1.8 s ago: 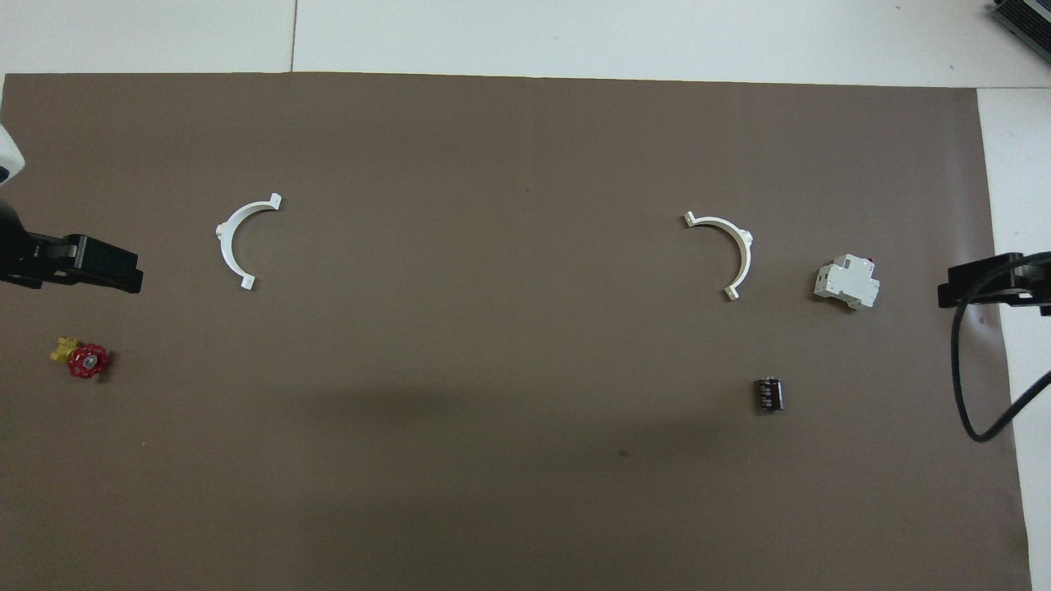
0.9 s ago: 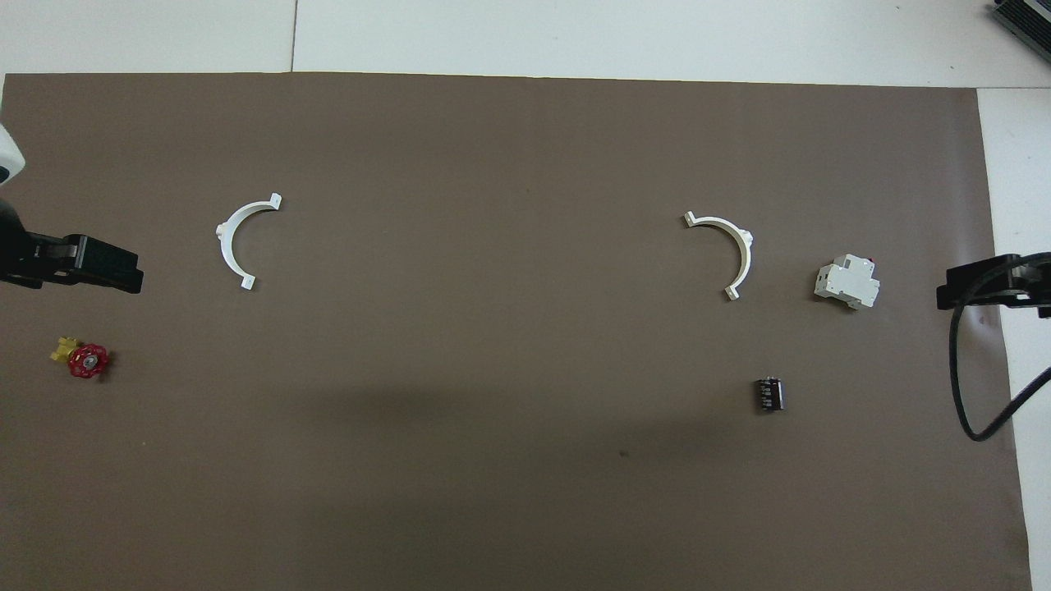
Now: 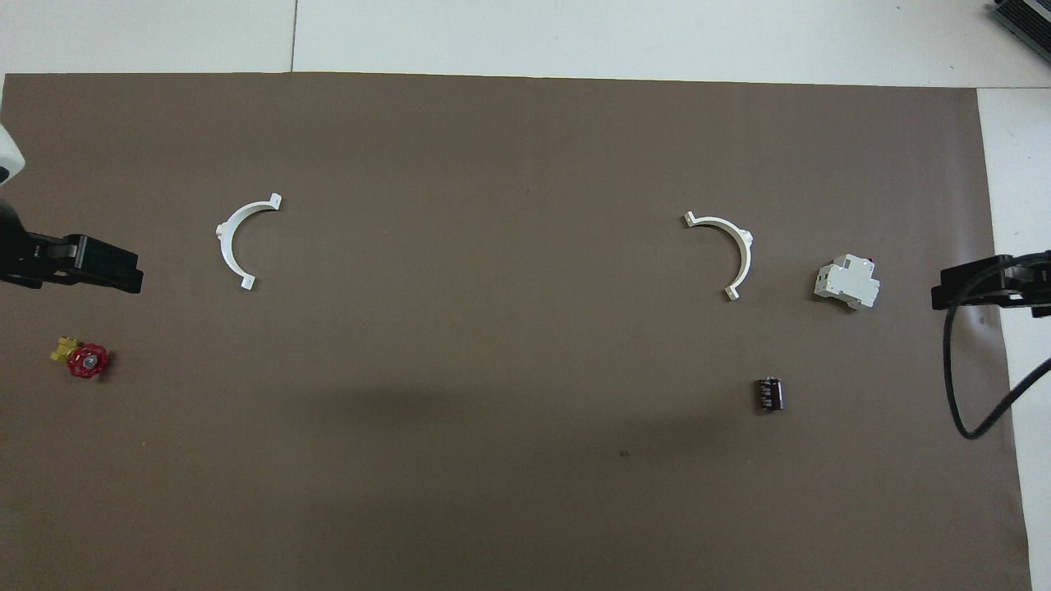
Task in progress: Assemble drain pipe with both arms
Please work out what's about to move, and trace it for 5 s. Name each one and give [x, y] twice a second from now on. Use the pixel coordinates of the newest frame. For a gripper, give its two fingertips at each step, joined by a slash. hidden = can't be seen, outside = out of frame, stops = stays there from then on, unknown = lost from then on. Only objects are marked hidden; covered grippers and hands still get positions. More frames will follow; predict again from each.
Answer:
white half-ring pipe clamp: [723, 254] [723, 254] [723, 254] [723, 254] [723, 254] [723, 252] [712, 243] [646, 249] [557, 271] [506, 290] [492, 307]
robot's right gripper: [1035, 305]/[940, 298] [931, 237]/[855, 233] [816, 205]/[759, 222] [768, 225]/[722, 251] [759, 225]/[722, 248] [751, 226]/[726, 241] [744, 215]/[734, 221] [666, 240]/[654, 243] [567, 270]/[553, 272] [517, 290]/[504, 292] [514, 303]/[502, 305]

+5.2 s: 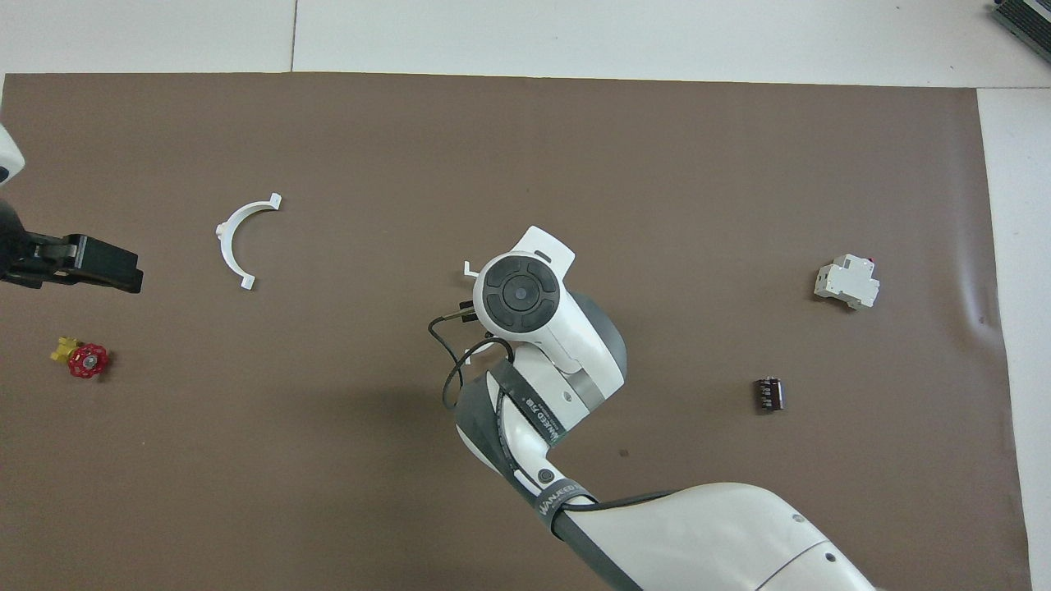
white half-ring pipe clamp: [491, 312] [504, 307] [511, 310] stops
robot's left gripper: [130, 280]/[36, 277] [130, 280]/[36, 277] [130, 280]/[36, 277] [130, 280]/[36, 277] [130, 280]/[36, 277] [136, 285]/[42, 281] [148, 260]/[59, 254] [152, 243]/[74, 235] [202, 212]/[135, 202] [226, 210]/[170, 197] [248, 214]/[199, 200]
robot's right gripper: [518, 303]/[506, 306] [533, 296]/[521, 299] [536, 299]/[524, 302] [538, 300]/[526, 303] [551, 295]/[518, 303] [580, 266]/[520, 277] [700, 220]/[633, 217] [864, 231]/[786, 221] [990, 271]/[895, 262] [1000, 292]/[905, 285] [998, 294]/[904, 289]

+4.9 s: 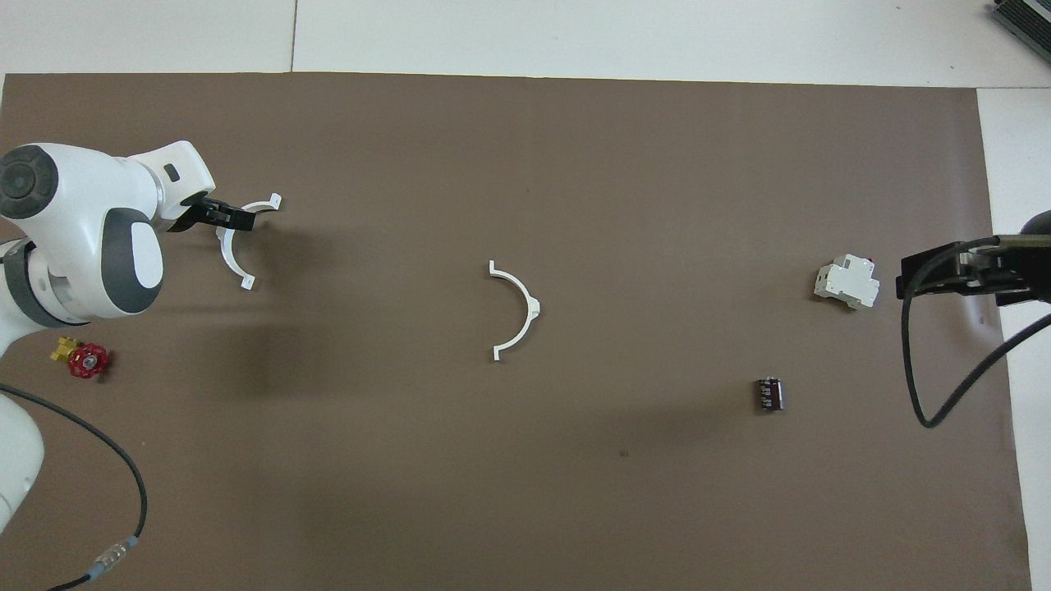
white half-ring pipe clamp: [246, 240] [246, 240] [246, 240] [246, 240] [248, 231] [285, 226] [351, 233] [415, 242] [438, 271] [447, 288] [453, 298]
robot's left gripper: [245, 215]/[194, 201] [251, 214]/[207, 199] [253, 214]/[210, 199] [250, 213]/[215, 201] [240, 209]/[229, 205] [245, 195]/[241, 193] [330, 194]/[327, 192] [411, 217]/[408, 214] [440, 247]/[436, 244] [446, 263]/[442, 260] [451, 269]/[448, 267]
robot's right gripper: [998, 293]/[904, 287] [1003, 297]/[909, 290] [1003, 300]/[909, 293] [1017, 301]/[924, 292] [1014, 301]/[920, 293] [1019, 302]/[924, 293] [1029, 304]/[933, 295] outside/[952, 299] outside/[952, 299] outside/[962, 301] [1036, 307]/[941, 296]

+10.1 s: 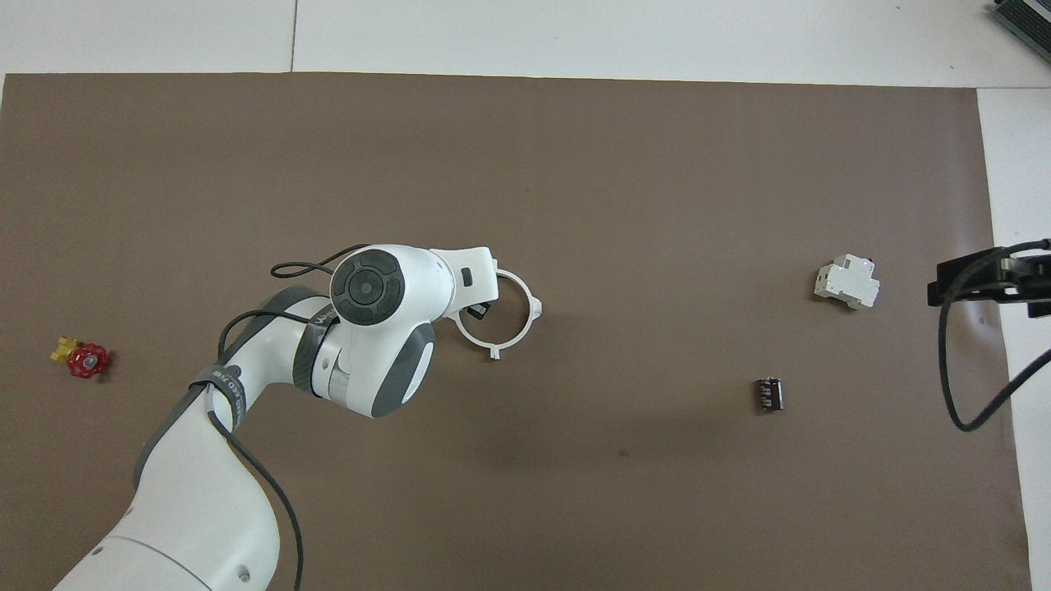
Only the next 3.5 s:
robot's left gripper: [466, 284]/[462, 281] [473, 288]/[453, 276] [481, 293]/[442, 268] [468, 295]/[415, 270] [384, 300]/[323, 287] [286, 276]/[218, 271] [141, 230]/[51, 225] [101, 246]/[4, 242]
robot's right gripper: [1031, 305]/[936, 295] [1031, 305]/[936, 295] [1031, 305]/[936, 295] [1037, 306]/[942, 294] [1037, 306]/[942, 294] [1045, 312]/[950, 299] [1040, 313]/[946, 300] [1048, 281]/[954, 267]

